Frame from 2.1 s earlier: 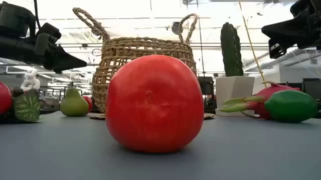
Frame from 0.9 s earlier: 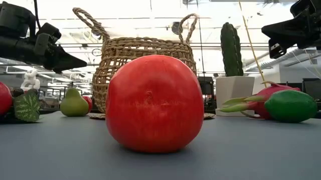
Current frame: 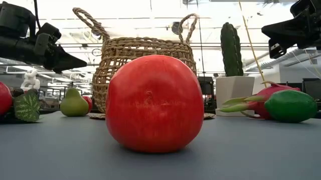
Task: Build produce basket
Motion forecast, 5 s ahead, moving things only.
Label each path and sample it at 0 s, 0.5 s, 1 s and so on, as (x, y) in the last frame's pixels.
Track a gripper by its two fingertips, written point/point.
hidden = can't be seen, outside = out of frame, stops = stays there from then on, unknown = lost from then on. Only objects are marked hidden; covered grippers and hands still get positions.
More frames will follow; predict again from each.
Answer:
pink dragon fruit: (266, 102) (266, 102) (266, 102) (266, 102) (266, 102) (266, 102) (266, 102) (266, 102) (266, 102) (266, 102) (277, 101)
robot's left gripper: (87, 65)/(86, 64) (87, 65)/(86, 64) (87, 65)/(86, 64) (87, 65)/(86, 64) (84, 54)/(85, 54) (83, 50)/(84, 49) (90, 46)/(90, 45) (89, 55)/(93, 51) (88, 64)/(93, 61) (86, 67)/(91, 65) (83, 68)/(89, 66)
robot's right gripper: (264, 35)/(264, 35) (264, 35)/(264, 35) (264, 25)/(264, 25) (252, 25)/(251, 26) (240, 41)/(247, 41) (244, 45)/(250, 47) (228, 31)/(228, 38) (231, 56)/(235, 59) (224, 70)/(232, 78) (253, 79)/(261, 82) (271, 84)/(271, 88)

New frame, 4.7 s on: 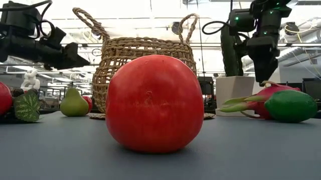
pink dragon fruit: (266, 102) (285, 100) (283, 102) (281, 103) (278, 103) (273, 103) (269, 103) (268, 102) (268, 102) (277, 98) (268, 93)
dark green oval fruit: (291, 106) (294, 106) (299, 106) (304, 106) (308, 106) (312, 106) (315, 106) stops
robot's left gripper: (85, 65)/(91, 63) (83, 69)/(89, 67) (77, 67)/(84, 66) (74, 70)/(82, 69) (74, 73)/(82, 72) (73, 72)/(82, 70) (75, 74)/(83, 72) (77, 74)/(85, 72) (78, 74)/(85, 72) (77, 75)/(85, 74) (79, 72)/(86, 70)
robot's right gripper: (257, 80)/(261, 85) (277, 93)/(277, 97) (292, 101)/(290, 104) (284, 102)/(286, 103) (263, 73)/(266, 75) (216, 4)/(217, 6) (229, 54)/(232, 58) (267, 83)/(285, 82) (247, 86)/(271, 92) (252, 113)/(279, 123) (239, 96)/(252, 101)

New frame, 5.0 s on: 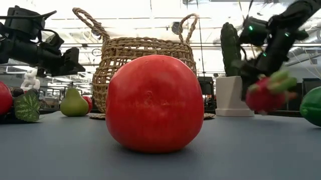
pink dragon fruit: (268, 93) (260, 63) (217, 12) (170, 7) (156, 29) hidden hidden hidden hidden hidden hidden
robot's left gripper: (79, 72)/(86, 70) (80, 72)/(87, 69) (81, 72)/(88, 69) (81, 72)/(88, 68) (84, 74)/(90, 70) (83, 80)/(89, 77) (87, 75)/(92, 71) (93, 57)/(96, 50) (97, 18)/(93, 5) (103, 33)/(103, 25) (102, 42)/(102, 36)
robot's right gripper: (239, 96)/(252, 101) (236, 68)/(247, 72) outside outside (140, 15)/(147, 16) (143, 14)/(155, 14) (155, 7)/(168, 8) outside (305, 8)/(308, 45) outside outside

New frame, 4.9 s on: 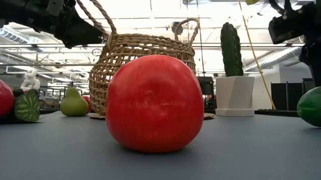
dark green oval fruit: (314, 107) (297, 98) (283, 91) hidden (164, 12) hidden hidden hidden hidden hidden hidden
robot's left gripper: (102, 41)/(102, 34) (102, 43)/(103, 37) (104, 47)/(105, 41) (108, 50)/(109, 43) (108, 48)/(109, 43) (105, 54)/(105, 49) (106, 52)/(107, 47) (108, 50)/(110, 44) stops
robot's right gripper: outside/(319, 93) outside/(319, 103) (242, 52)/(240, 68) outside (158, 7)/(166, 11) outside/(166, 8) (241, 5)/(222, 27) outside outside outside outside/(298, 98)

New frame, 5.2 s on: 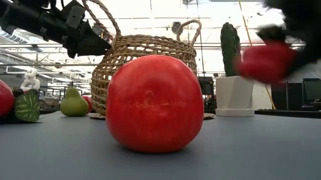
small red fruit: (266, 63) (199, 39) (160, 28) hidden hidden hidden hidden hidden hidden hidden hidden
robot's left gripper: (108, 52)/(111, 47) (108, 55)/(112, 49) (113, 61)/(117, 57) (114, 64)/(117, 61) (113, 66)/(116, 62) (116, 60)/(119, 57) stops
robot's right gripper: (267, 65)/(249, 63) outside (154, 35)/(163, 34) (163, 14)/(174, 15) outside outside outside outside outside outside outside

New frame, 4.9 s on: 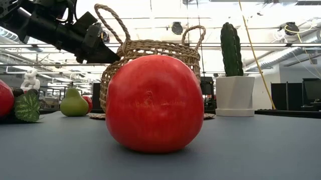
green lime: hidden (252, 17) (191, 28) hidden hidden hidden hidden hidden hidden hidden hidden
green pear: hidden hidden hidden hidden hidden hidden hidden hidden (141, 57) (148, 32) (155, 28)
robot's left gripper: (116, 61)/(120, 58) (115, 61)/(119, 59) (115, 63)/(119, 61) (114, 65)/(118, 64) stops
robot's right gripper: outside outside/(228, 3) (162, 9)/(170, 9) (156, 24)/(167, 23) outside/(156, 4) (142, 36)/(145, 53) (146, 51)/(147, 56) (145, 51)/(145, 52) (147, 33)/(147, 33) outside (164, 10)/(164, 10)

